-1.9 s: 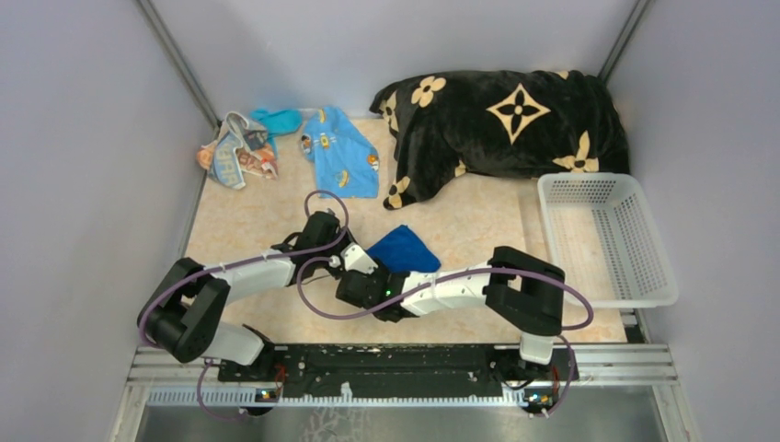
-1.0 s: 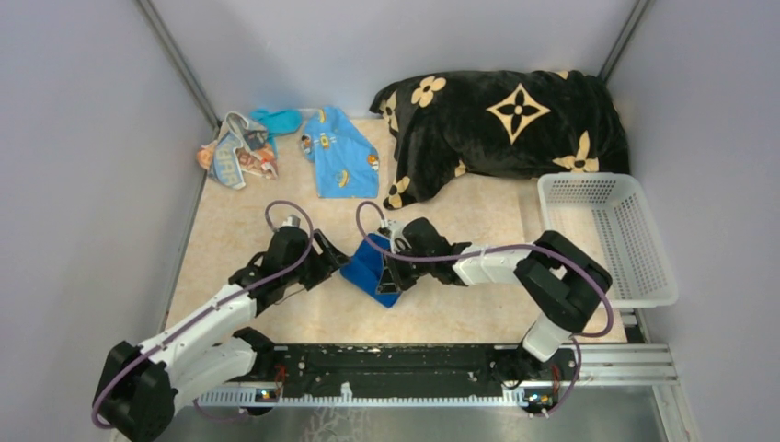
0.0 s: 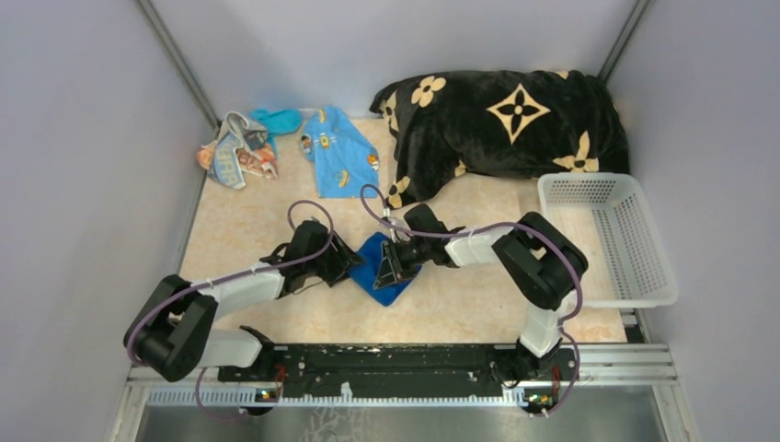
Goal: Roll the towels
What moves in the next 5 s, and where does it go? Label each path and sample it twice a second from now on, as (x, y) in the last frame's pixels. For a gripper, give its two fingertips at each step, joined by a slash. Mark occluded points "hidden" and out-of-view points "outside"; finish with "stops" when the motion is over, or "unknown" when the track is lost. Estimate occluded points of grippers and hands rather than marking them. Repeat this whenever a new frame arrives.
robot's right gripper: (375, 288)/(377, 288) (381, 284)/(395, 272) (370, 296)/(382, 280) (382, 286)/(386, 279) (375, 283)/(379, 281) (375, 286)/(377, 286) (376, 284)/(381, 284) (383, 282)/(399, 271) (369, 286)/(384, 269) stops

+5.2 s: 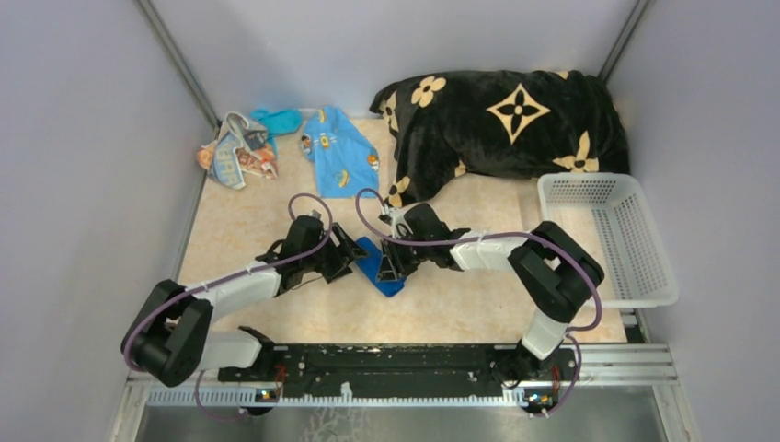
dark blue towel: (380, 267) (379, 268) (378, 269) (381, 266) (381, 264) (382, 262) (383, 262) (425, 254) (480, 243) (536, 231) (569, 223)
robot's left gripper: (353, 269)/(369, 254) (360, 265)/(375, 252) (361, 264)/(374, 252) (367, 261)/(379, 251) (369, 259)/(382, 249) (370, 260)/(384, 249) (370, 259)/(385, 248) (367, 255)/(384, 242) (317, 212)/(339, 197) (286, 197)/(314, 188) (277, 202)/(307, 197)
robot's right gripper: (378, 280)/(383, 277) (377, 280)/(381, 278) (376, 281)/(380, 279) (380, 279)/(393, 272) (376, 278)/(397, 260) (377, 281)/(395, 264) (377, 279)/(396, 264) (383, 272)/(390, 267) (414, 275)/(422, 270) (527, 217)/(538, 222) (580, 220)/(586, 230)

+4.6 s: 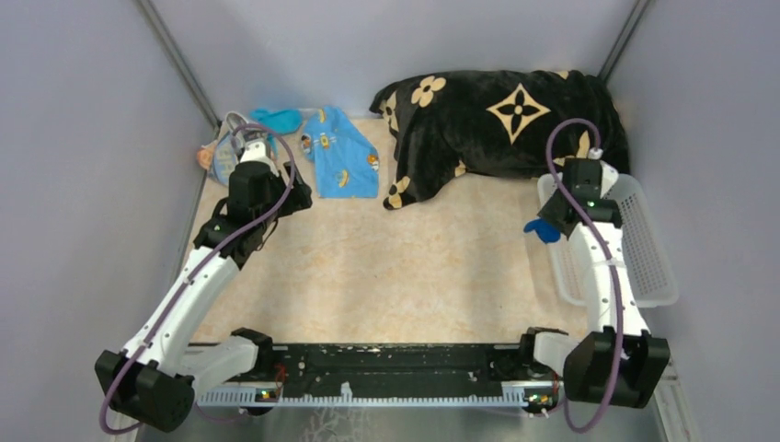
dark blue towel: (551, 228) (575, 221) (573, 210) (569, 202) stops
striped RABBIT towel: (238, 150) (238, 150) (238, 150) (238, 150) (238, 150) (238, 150) (238, 150) (238, 150) (238, 151) (241, 154) (269, 169)
robot's left gripper: (279, 196)/(308, 189) (277, 203)/(306, 198) (274, 207)/(303, 200) (273, 207)/(302, 200) (273, 207)/(302, 200) (273, 207)/(302, 200) (271, 207)/(300, 199) (252, 203)/(272, 184) (249, 169)/(264, 153) (260, 160)/(260, 160) (293, 149)/(293, 149)
robot's right gripper: (550, 217)/(559, 223) (579, 219)/(584, 228) (569, 208)/(572, 217) (558, 200)/(561, 209) (556, 197)/(560, 211) (554, 188)/(560, 213) (567, 170)/(575, 203) (539, 183)/(563, 208) (498, 190)/(526, 203) (496, 192)/(525, 201) (477, 200)/(505, 203)

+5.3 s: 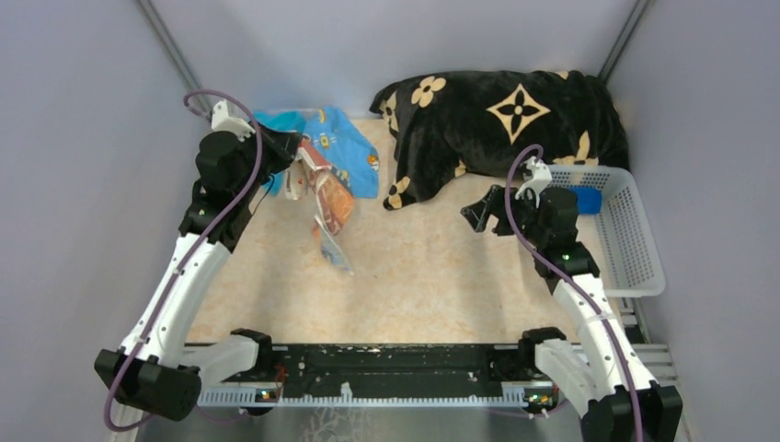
striped RABBIT towel: (324, 199) (379, 216) (390, 196) (374, 238) (367, 241) (393, 252) (397, 260) (398, 260) (399, 260) (389, 195) (399, 207)
robot's left gripper: (301, 135)/(301, 135) (382, 147)/(382, 147) (339, 130)/(339, 130) (299, 223)/(299, 223) (278, 241)/(278, 241) (287, 241)/(287, 241) (298, 241)/(298, 241) (301, 246)/(302, 245) (301, 245)/(301, 245) (293, 161)/(293, 161) (310, 189)/(311, 189)
robot's right gripper: (463, 209)/(490, 208) (453, 219)/(480, 216) (442, 227)/(469, 221) (429, 257)/(454, 251) (409, 265)/(430, 259) (438, 275)/(462, 279) (469, 285)/(492, 291) (463, 296)/(482, 301) (470, 297)/(471, 297) (491, 203)/(492, 203) (502, 217)/(503, 217)

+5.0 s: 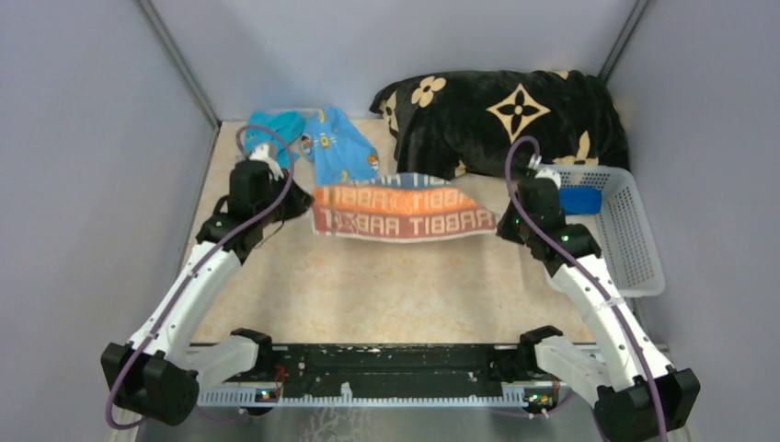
striped RABBIT towel: (400, 209) (399, 244) (399, 265) stops
robot's left gripper: (311, 198)/(312, 197) (309, 281)/(314, 278) (290, 259)/(307, 247) (297, 221)/(315, 215) (299, 209)/(318, 210) (297, 209)/(315, 211) (297, 209)/(315, 212) (298, 212)/(314, 215) (305, 221)/(316, 223) (307, 223)/(316, 225) (313, 226)/(314, 226)
robot's right gripper: (501, 224)/(502, 224) (495, 284)/(496, 284) (486, 269)/(503, 277) (468, 216)/(490, 216) (477, 214)/(492, 209) (481, 220)/(491, 214) (479, 221)/(486, 215) (485, 217)/(485, 216) stops

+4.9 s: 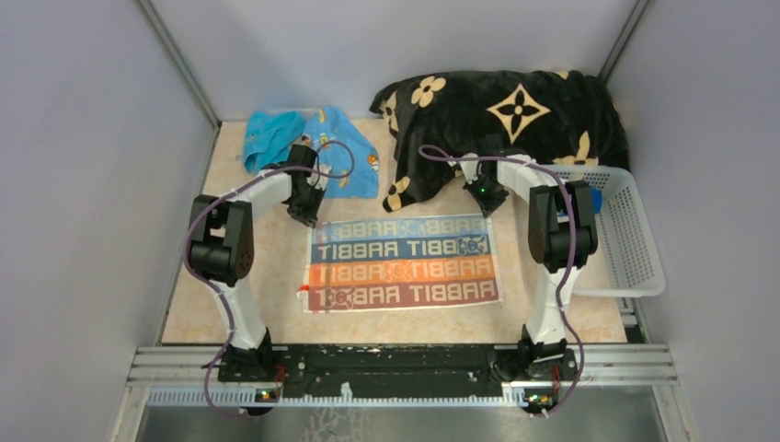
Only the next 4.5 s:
striped RABBIT towel: (402, 263) (401, 244) (401, 238) (399, 250) (399, 257) stops
robot's left gripper: (313, 226)/(315, 227) (313, 208)/(313, 208) (307, 198)/(307, 198) (300, 229)/(300, 229) (302, 252)/(302, 252) (301, 257)/(301, 257) (301, 257)/(301, 257) (292, 272)/(300, 266) (281, 268)/(298, 253) (287, 285)/(303, 271)
robot's right gripper: (485, 215)/(486, 215) (488, 208)/(489, 207) (493, 189)/(494, 189) (500, 220)/(501, 220) (497, 243)/(498, 243) (497, 254)/(498, 254) (501, 248)/(501, 248) (500, 262)/(507, 265) (489, 258)/(504, 265) (487, 267)/(499, 273)

